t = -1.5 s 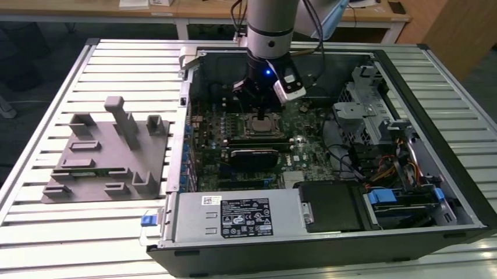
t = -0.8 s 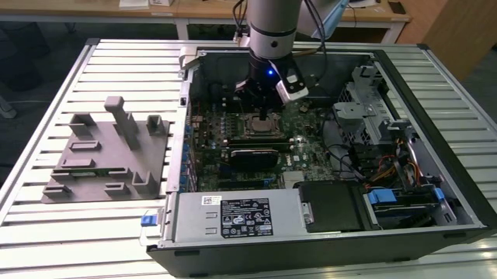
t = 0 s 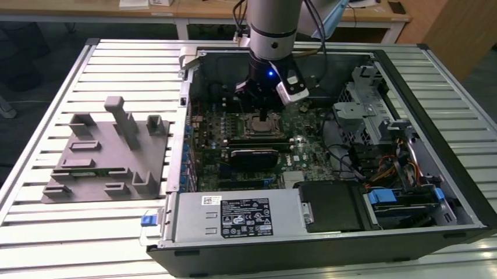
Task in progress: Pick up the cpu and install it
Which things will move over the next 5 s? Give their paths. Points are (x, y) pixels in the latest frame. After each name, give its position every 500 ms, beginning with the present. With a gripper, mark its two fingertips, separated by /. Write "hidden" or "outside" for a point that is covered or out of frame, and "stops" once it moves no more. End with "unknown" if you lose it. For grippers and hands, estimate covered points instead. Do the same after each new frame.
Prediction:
gripper: (263, 119)/(263, 119) (263, 119)/(263, 119) (263, 119)/(263, 119) (263, 119)/(263, 119) (261, 119)/(260, 119) (254, 119)/(254, 119) (247, 119)/(247, 119) (245, 119)/(245, 119) (245, 116)/(245, 116) (246, 113)/(246, 113) (245, 112)/(245, 112)

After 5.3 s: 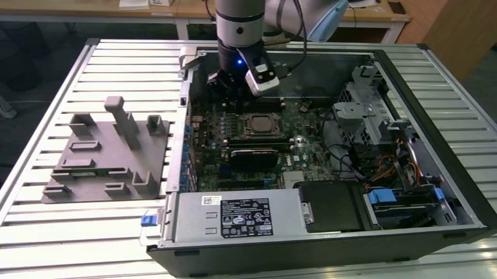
metal CPU socket lever: (241, 105) (241, 105) (241, 105) (241, 105) (241, 105) (241, 105) (242, 105) (245, 105) (249, 105) (255, 108) (258, 109)
gripper: (241, 112)/(241, 112) (236, 112)/(236, 112) (234, 109)/(234, 109) (233, 103)/(232, 103) (232, 98)/(232, 98) (232, 97)/(232, 97) (234, 97)/(234, 97) (240, 97)/(240, 97) (247, 97)/(247, 97) stops

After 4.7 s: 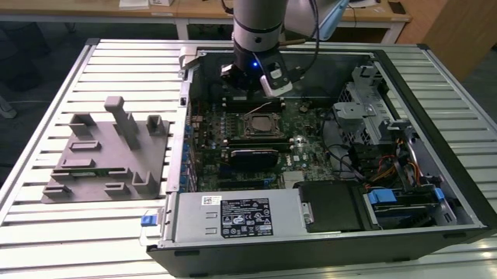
gripper: (250, 97)/(250, 97) (251, 98)/(251, 98) (253, 99)/(253, 99) (255, 101)/(254, 101) (256, 102)/(256, 102) (258, 103)/(258, 103) (261, 104)/(260, 103) stops

